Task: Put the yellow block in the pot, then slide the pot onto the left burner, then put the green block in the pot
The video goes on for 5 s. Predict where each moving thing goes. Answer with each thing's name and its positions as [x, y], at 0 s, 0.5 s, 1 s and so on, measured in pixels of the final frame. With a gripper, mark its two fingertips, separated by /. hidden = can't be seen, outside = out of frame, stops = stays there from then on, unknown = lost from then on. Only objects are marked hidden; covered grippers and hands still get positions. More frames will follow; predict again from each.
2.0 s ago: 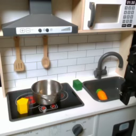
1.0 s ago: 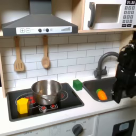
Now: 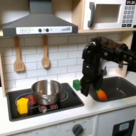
gripper: [86, 93]/[96, 88] [71, 94]/[80, 87] [53, 94]/[63, 88] [41, 92]/[51, 86] [32, 99]/[42, 92] [31, 99]/[41, 92] [28, 102]/[38, 95] [23, 105]/[32, 99] [22, 104]/[31, 97] [16, 103]/[26, 97] [16, 108]/[26, 102]

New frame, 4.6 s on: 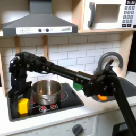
yellow block: [23, 106] [23, 106] [23, 106] [24, 106] [25, 99] [30, 88] [37, 81] [44, 77] [48, 80] [48, 85] [47, 89]
gripper: [16, 104]/[25, 98] [16, 109]/[26, 103] [18, 109]/[25, 104] [18, 109]/[25, 104] [19, 102]/[27, 97] [23, 90]/[30, 85] [31, 83]/[38, 78] [39, 78]/[46, 74] [43, 81]/[51, 77] [42, 86]/[49, 83] [42, 88]/[49, 85]

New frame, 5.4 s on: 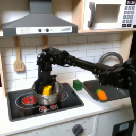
yellow block: [47, 92] [47, 94] [47, 95] stops
gripper: [41, 93]/[48, 90] [41, 95]/[48, 92] [42, 96]/[49, 93] [41, 97]/[50, 93] [42, 97]/[51, 93] [41, 88]/[51, 83] [46, 80]/[56, 76] [55, 81]/[65, 77] [56, 84]/[67, 80] [56, 84]/[66, 80] [56, 82]/[66, 79]

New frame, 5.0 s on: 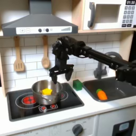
gripper: [56, 82]/[66, 79] [57, 81]/[67, 78] [57, 85]/[67, 83] [56, 88]/[66, 86] [55, 90]/[65, 87] [54, 87]/[64, 85] [55, 92]/[66, 90] [58, 92]/[64, 91] [61, 91]/[62, 91] [61, 90]/[61, 90] [59, 88]/[59, 88]

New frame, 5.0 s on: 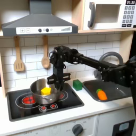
yellow block: [46, 95] [44, 94] [41, 95] [37, 95] [34, 96] [32, 96] [31, 97] [30, 97] [29, 97] [28, 98] [28, 98]
steel pot: [45, 91] [43, 91] [41, 92] [37, 92] [33, 93] [31, 93] [30, 93] [29, 94] [28, 94] stops
gripper: [59, 88]/[59, 88] [56, 88]/[57, 88] [54, 88]/[54, 88] [50, 89]/[50, 89] [46, 89]/[46, 88] [45, 89]/[45, 89] [43, 89]/[43, 89] [42, 89]/[42, 89] [41, 90]/[42, 89] [42, 92]/[42, 92] [41, 93]/[43, 92]

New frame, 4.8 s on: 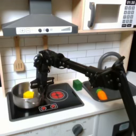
gripper: [42, 93]/[42, 93] [39, 93]/[46, 91] [38, 89]/[48, 85] [40, 83]/[50, 79] [47, 82]/[57, 79] [58, 83]/[68, 80] [63, 83]/[74, 80] [64, 83]/[75, 80] [72, 79]/[82, 77] [74, 80]/[83, 77] [75, 81]/[84, 78]

